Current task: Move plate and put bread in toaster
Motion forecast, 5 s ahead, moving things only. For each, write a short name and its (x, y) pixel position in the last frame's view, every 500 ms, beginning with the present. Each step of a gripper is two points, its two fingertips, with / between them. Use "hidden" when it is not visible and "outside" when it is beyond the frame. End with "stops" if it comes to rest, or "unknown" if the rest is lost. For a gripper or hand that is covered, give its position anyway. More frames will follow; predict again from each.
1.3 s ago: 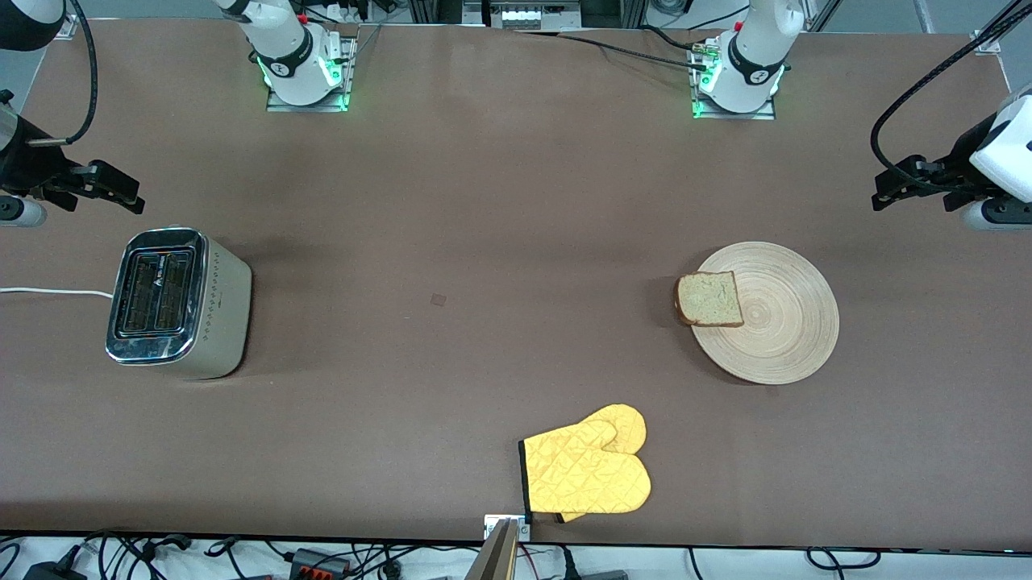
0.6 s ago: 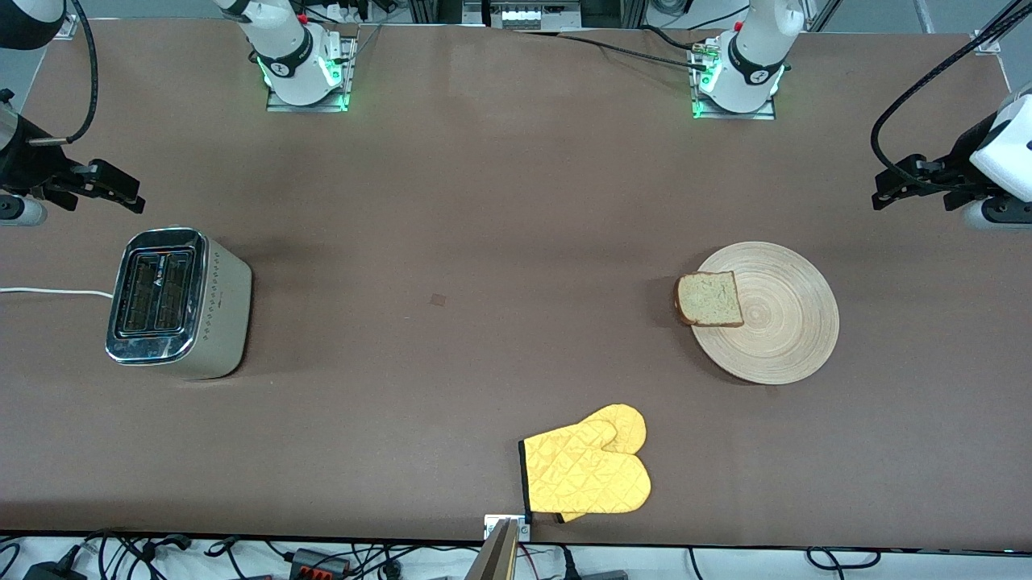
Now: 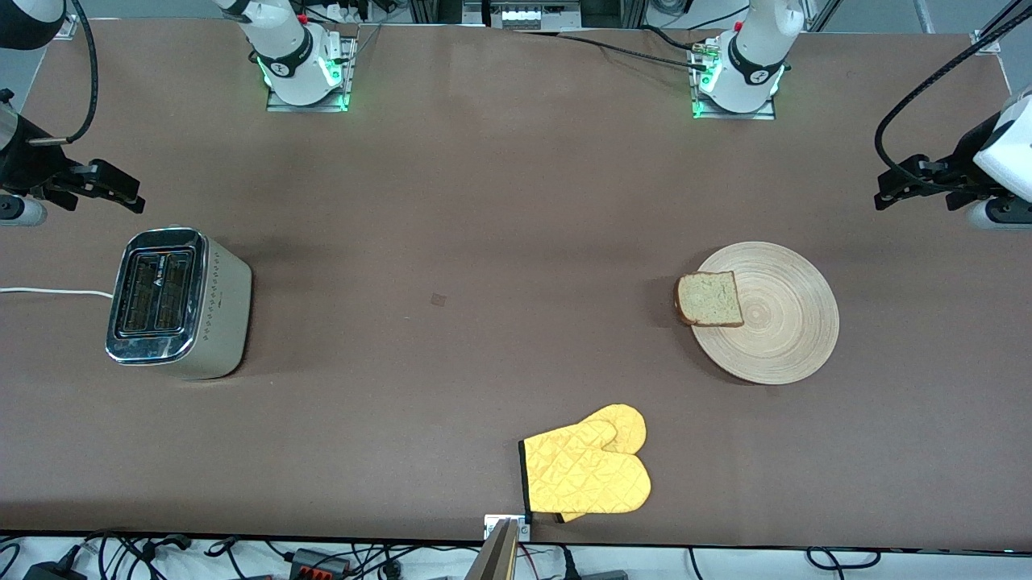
round wooden plate: (764, 313) (764, 313) (764, 313) (764, 313) (764, 313) (764, 313) (764, 313) (763, 312) (760, 310) (757, 309) (737, 309)
slice of bread: (709, 298) (709, 298) (709, 298) (709, 298) (709, 298) (709, 298) (709, 298) (709, 297) (707, 294) (705, 292) (685, 289)
robot's left gripper: (879, 204)/(946, 204) (903, 214)/(966, 210) (898, 247)/(932, 251) (879, 273)/(883, 280) (849, 288)/(845, 294) (843, 287)/(839, 297) (831, 295)/(829, 301) (825, 299)/(824, 304) (819, 301)/(818, 303) (815, 302)/(815, 303) (793, 302)/(792, 303)
robot's right gripper: (78, 205)/(139, 208) (78, 205)/(139, 208) (78, 205)/(139, 208) (101, 211)/(162, 211) (161, 231)/(220, 224) (187, 239)/(246, 230) stops

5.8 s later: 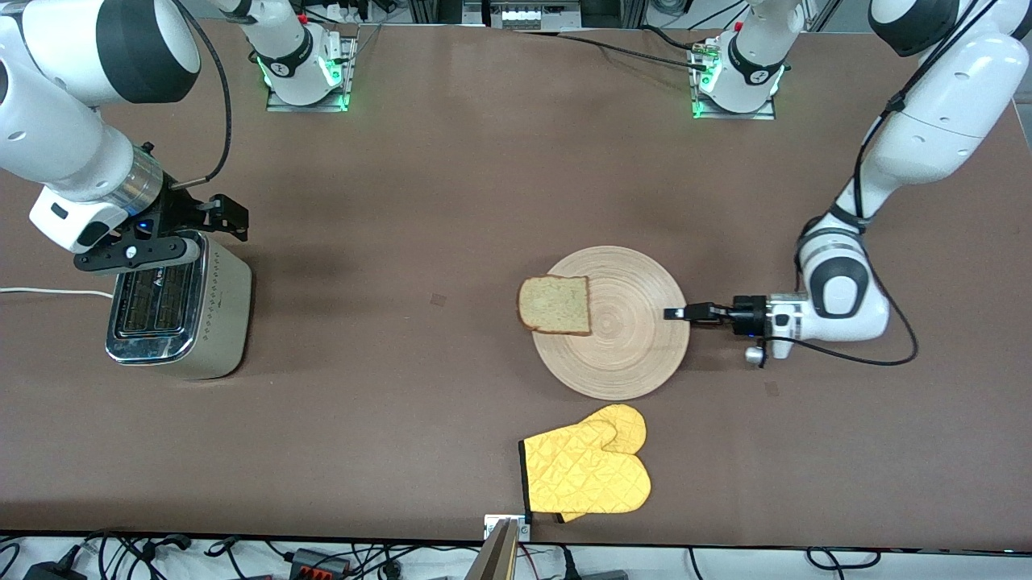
round wooden plate: (611, 322) (542, 318) (522, 306) stops
slice of bread: (555, 304) (489, 305) (472, 290) (472, 290) (472, 290) (472, 290) (472, 290) (473, 290) (474, 290) (453, 288) (359, 294)
robot's left gripper: (664, 314)/(664, 315) (593, 306)/(594, 307) (579, 299)/(584, 301) (648, 302)/(656, 311) (766, 287)/(778, 302) (842, 288)/(872, 304) (812, 290)/(861, 304) (781, 263)/(839, 275) (804, 247)/(865, 251) (835, 261)/(893, 258) (862, 268)/(926, 268)
robot's right gripper: (183, 244)/(241, 236) (183, 244)/(241, 236) (215, 257)/(269, 248) (298, 283)/(344, 275) (363, 299)/(405, 295) (402, 303)/(441, 301) (420, 295)/(457, 297) (431, 293)/(459, 294) (446, 287)/(450, 287) (442, 282)/(446, 282) (329, 291)/(334, 291)

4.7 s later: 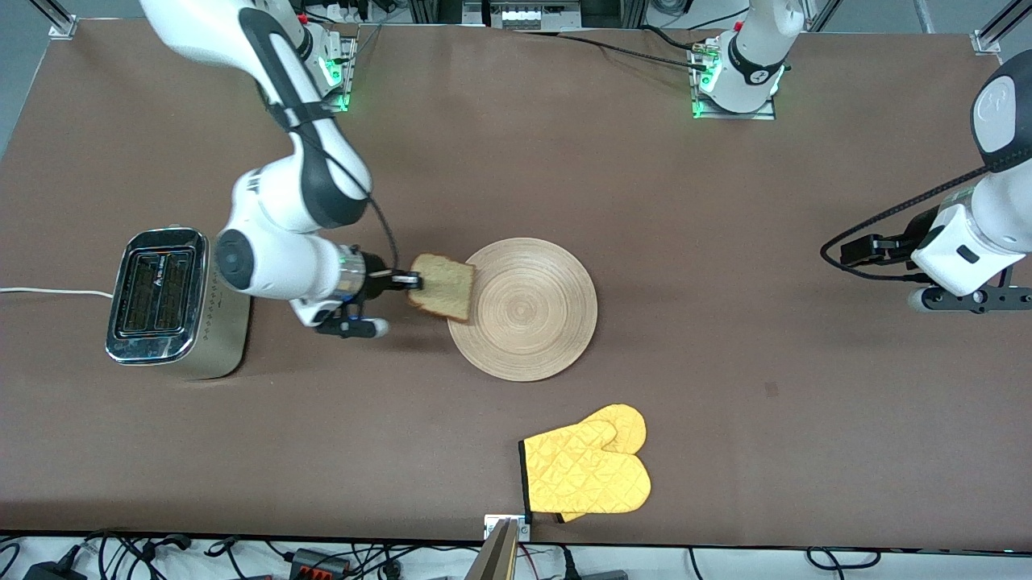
slice of bread: (442, 287) (309, 298) (228, 290) (147, 283) (141, 279) (146, 279) (152, 279) (152, 279) (154, 283) (157, 286) (160, 288)
robot's left gripper: (845, 265)/(906, 264) (879, 248)/(945, 244) (862, 233)/(927, 231) (857, 233)/(922, 232) (861, 236)/(926, 234) stops
robot's right gripper: (412, 283)/(416, 284) (277, 293)/(282, 293) (151, 281)/(158, 281) (103, 272)/(110, 273) (109, 271)/(116, 272) (113, 273)/(120, 273) (123, 273)/(130, 274) (122, 273)/(129, 274) (123, 278)/(130, 278) (120, 286)/(141, 287) (105, 288)/(168, 292)

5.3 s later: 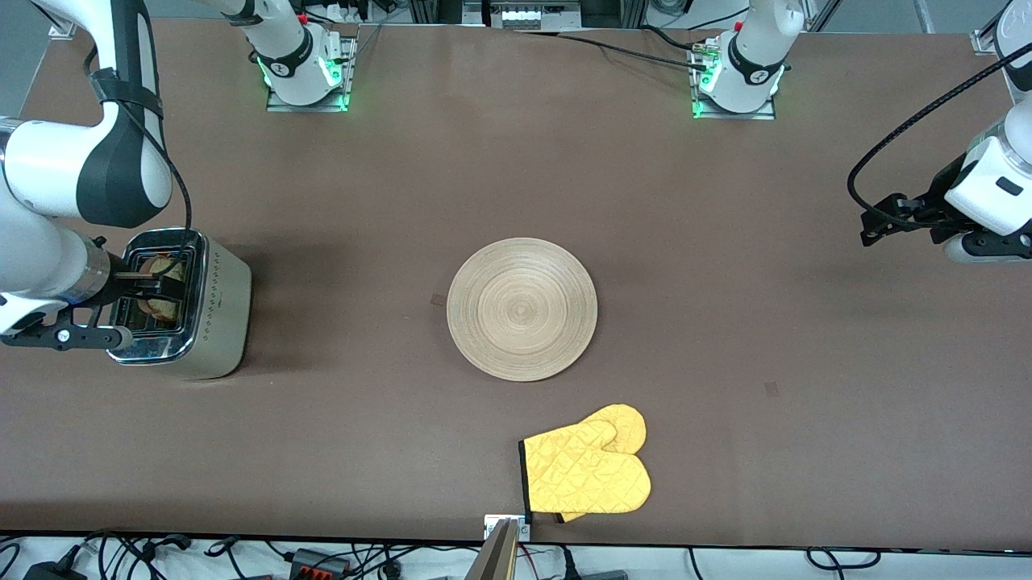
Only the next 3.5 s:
robot's right gripper: (111, 291)/(173, 295) (130, 280)/(187, 284) (97, 278)/(159, 281) (46, 279)/(107, 283) (58, 256)/(120, 259) (67, 223)/(128, 226) (68, 220)/(128, 223) (66, 208)/(127, 212)

